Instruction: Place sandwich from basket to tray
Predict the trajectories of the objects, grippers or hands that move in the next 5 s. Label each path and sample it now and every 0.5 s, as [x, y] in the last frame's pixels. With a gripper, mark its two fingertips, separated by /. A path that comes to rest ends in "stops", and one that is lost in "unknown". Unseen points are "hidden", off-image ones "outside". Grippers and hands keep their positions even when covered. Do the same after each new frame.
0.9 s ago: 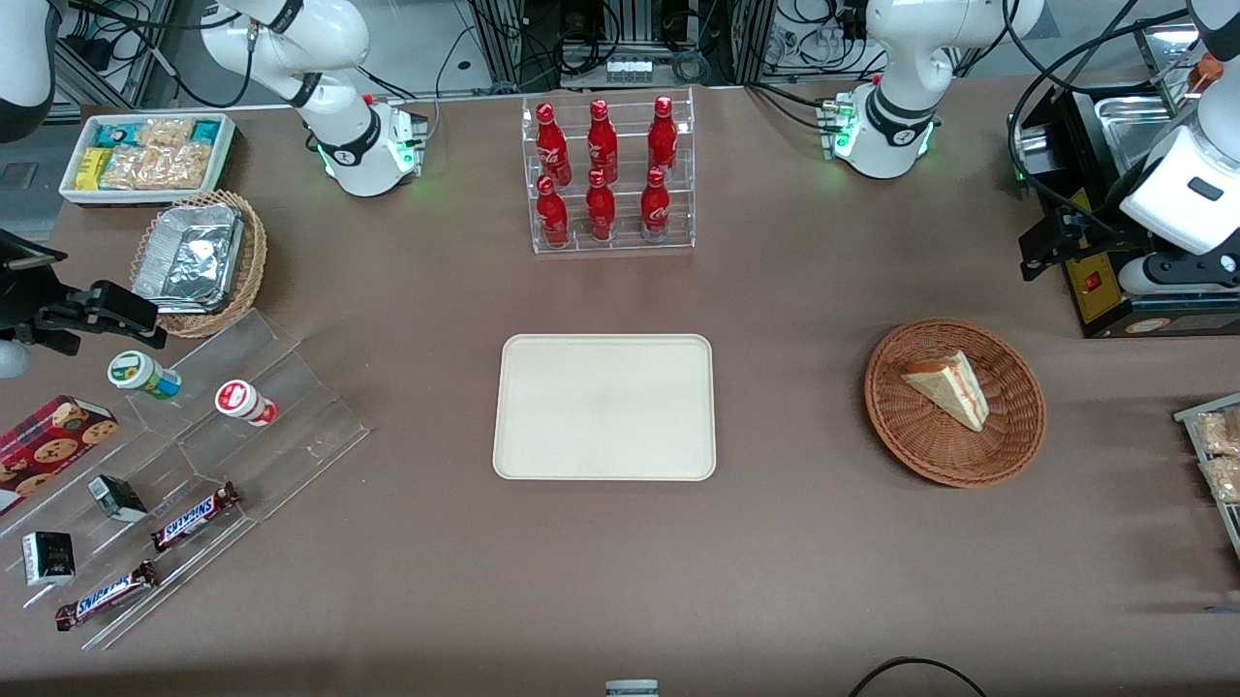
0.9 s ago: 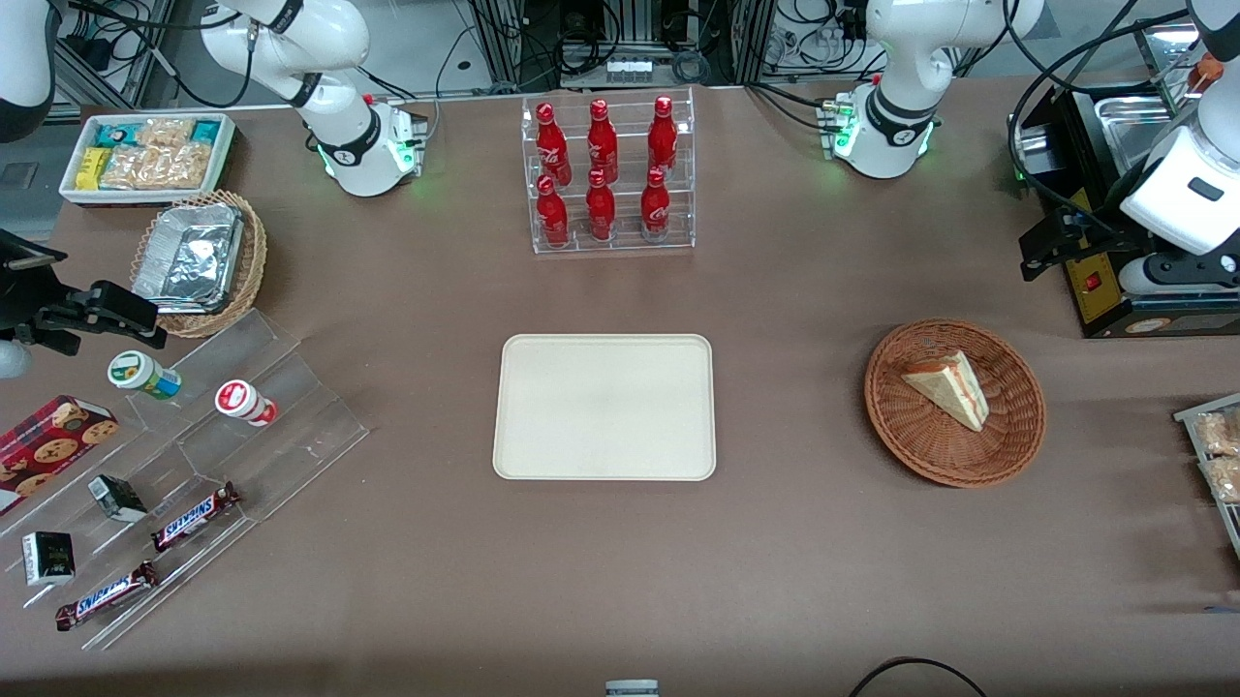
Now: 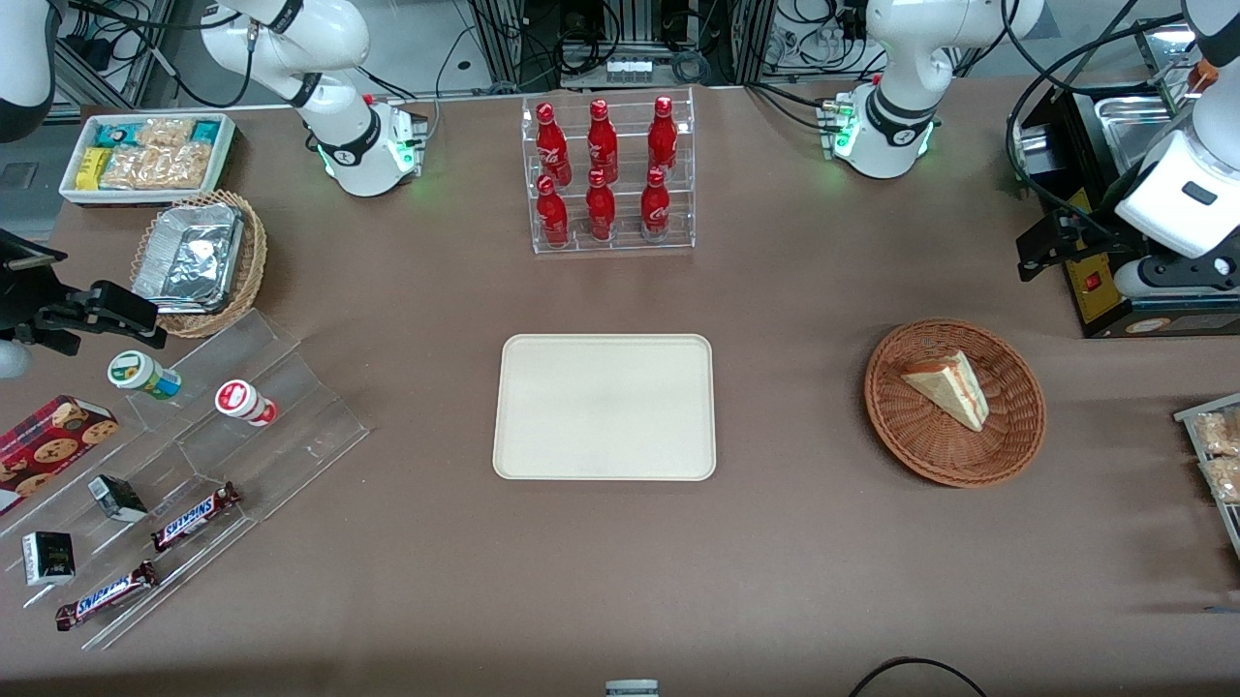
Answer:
triangular sandwich: [949, 387] [949, 387] [949, 387] [949, 387] [949, 387] [949, 387] [949, 387] [949, 387] [945, 391] [897, 407] [794, 403]
gripper: [1025, 275]/[1108, 272] [1044, 304]/[1118, 289] [1000, 387]/[1056, 359] [972, 417]/[1013, 379] [971, 417]/[1003, 376] [960, 409]/[988, 369] [942, 400]/[967, 362] [944, 395]/[958, 374] [942, 398]/[958, 381] [904, 410]/[923, 398] [783, 406]/[804, 400]

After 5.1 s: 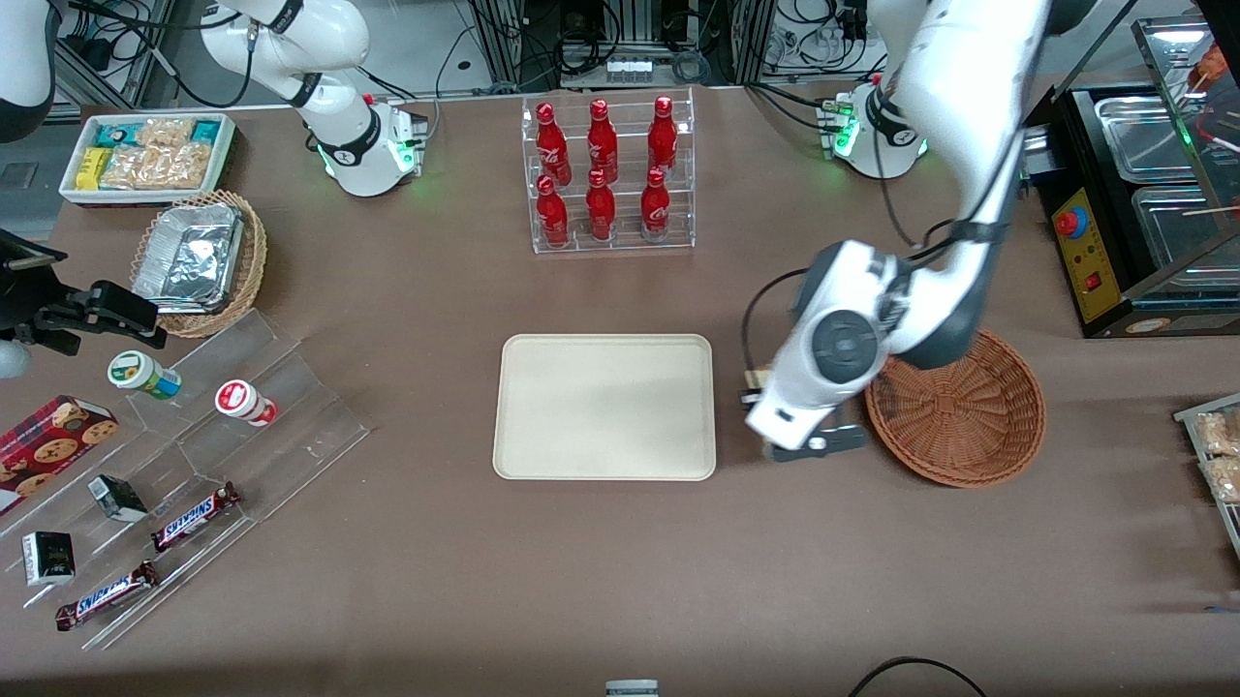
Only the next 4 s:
triangular sandwich: [773, 401] hidden hidden hidden hidden [659, 414] stops
gripper: [764, 405]/[784, 401] [695, 407]/[712, 406] [663, 412]/[680, 412] [648, 407]/[680, 408] [663, 420]/[719, 415] [842, 428]/[903, 409] [934, 368]/[1002, 355] [1004, 284]/[1082, 277] [1006, 268]/[1086, 263]

